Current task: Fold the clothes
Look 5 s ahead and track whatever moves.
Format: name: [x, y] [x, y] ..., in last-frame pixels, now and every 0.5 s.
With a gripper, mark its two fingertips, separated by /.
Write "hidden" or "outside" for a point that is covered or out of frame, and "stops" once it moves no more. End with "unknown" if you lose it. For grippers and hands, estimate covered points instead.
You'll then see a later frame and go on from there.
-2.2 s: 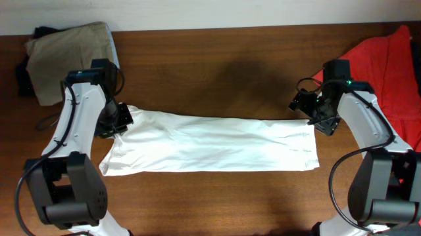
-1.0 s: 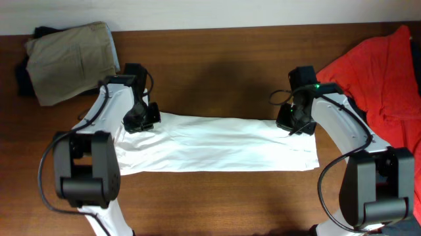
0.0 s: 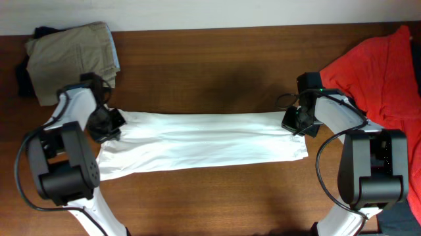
white t-shirt: [199, 141] [188, 143] [186, 143] [186, 143] [185, 143] [210, 141] [203, 142] [196, 143] [192, 143] stops
robot's left gripper: [117, 139]/[117, 139] [95, 145]/[95, 145] [75, 136]/[99, 115] [78, 137]/[101, 115] [80, 135]/[104, 114] [82, 135]/[106, 113] [82, 135]/[106, 113] [86, 141]/[110, 120] [86, 141]/[110, 120] [86, 141]/[110, 121] [90, 140]/[113, 120]
robot's right gripper: [293, 130]/[293, 130] [299, 126]/[299, 126] [294, 111]/[321, 120] [279, 126]/[300, 135] [274, 141]/[275, 141] [306, 134]/[307, 134] [278, 121]/[279, 121] [241, 130]/[241, 130] [223, 134]/[223, 134] [208, 133]/[225, 133] [236, 120]/[250, 122]

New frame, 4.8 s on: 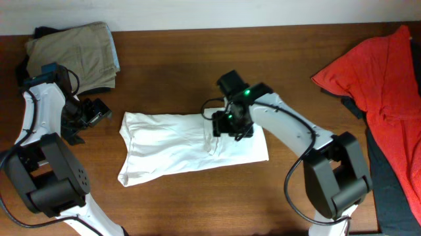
robot's left gripper: [86, 141]/[110, 121] [139, 119]/[150, 112] [217, 121]/[217, 121] [225, 124]/[225, 124] [219, 139]/[219, 139] [214, 142]/[214, 142] [213, 142]/[213, 142] [213, 142]/[213, 142] [210, 140]/[210, 140] [206, 116]/[215, 117] [215, 108]/[215, 108]
robot's right gripper: [214, 133]/[233, 134] [259, 113]/[262, 114] [253, 114]/[254, 114] [252, 114]/[253, 115] [253, 117]/[254, 117] [265, 117]/[265, 117] [258, 109]/[258, 109] [249, 121]/[250, 121] [272, 110]/[272, 110] [262, 127]/[262, 127] [251, 148]/[251, 148]

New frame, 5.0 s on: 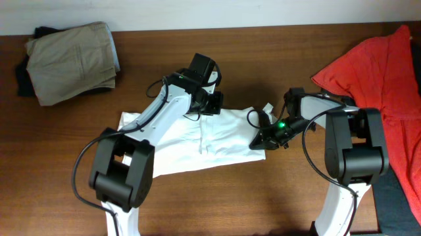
white t-shirt: [189, 142] [199, 142] [209, 142] [211, 142] [211, 142] [211, 142] [211, 142] [211, 142] [212, 142] [213, 142] [206, 143]
robot's left gripper: [215, 108]/[215, 108] [207, 112]/[207, 112] [186, 104]/[190, 103] [128, 116]/[161, 108] [128, 136]/[159, 127] [124, 146]/[149, 132] [140, 165]/[161, 153] [146, 163]/[160, 155] [147, 163]/[162, 153] [159, 159]/[175, 152] [158, 158]/[158, 158]
robot's right gripper: [251, 148]/[251, 148] [259, 145]/[259, 145] [279, 135]/[282, 136] [292, 104]/[318, 116] [323, 88]/[348, 103] stops

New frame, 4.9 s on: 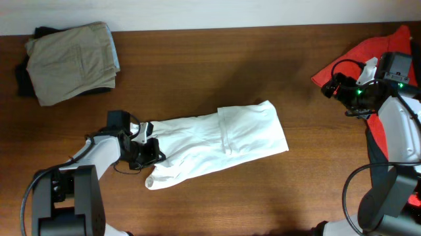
white t-shirt: [214, 142] [188, 143] [184, 139] [200, 140] [207, 141] stops
robot's left gripper: [163, 158]/[163, 158] [121, 134]/[121, 134] [158, 122]/[158, 122] [198, 129]/[198, 129] [214, 132]/[215, 132] [221, 135]/[226, 136] [225, 124]/[247, 130] [207, 104]/[238, 111] [185, 123]/[214, 123] [192, 125]/[209, 125] [209, 126]/[209, 126]

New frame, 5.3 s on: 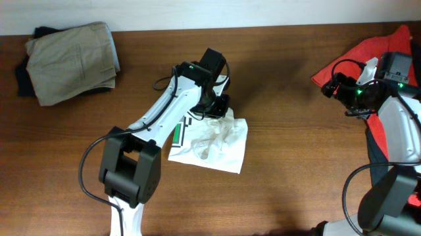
white t-shirt: [210, 141] [216, 138] [217, 138] [217, 138] [217, 138] [217, 138] [217, 138] [219, 139] [223, 140] stops
robot's left gripper: [219, 114]/[220, 115] [239, 117]/[242, 118] [248, 126]/[263, 131] [259, 123]/[284, 133] [173, 111]/[203, 115] [196, 144]/[222, 152] [205, 147]/[215, 151] [229, 163]/[230, 164] [245, 173]/[259, 183] [229, 125]/[244, 132] [234, 143]/[248, 149]

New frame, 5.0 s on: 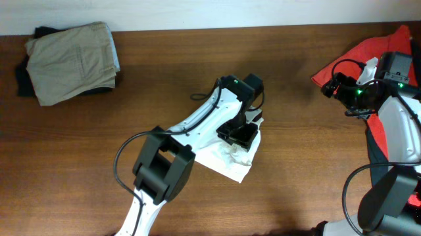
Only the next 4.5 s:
white t-shirt: [223, 140] [225, 141] [230, 143] [235, 146] [235, 146] [235, 146] [237, 146] [243, 149] [244, 150] [247, 156]
robot's left gripper: [234, 143]/[248, 149] [236, 144]/[248, 148] [248, 148]/[248, 148] [255, 153]/[258, 155] [267, 165]/[271, 168] [252, 125]/[269, 135] [266, 148]/[279, 157] [262, 154]/[277, 163] [245, 152]/[254, 158] [259, 191]/[260, 192]

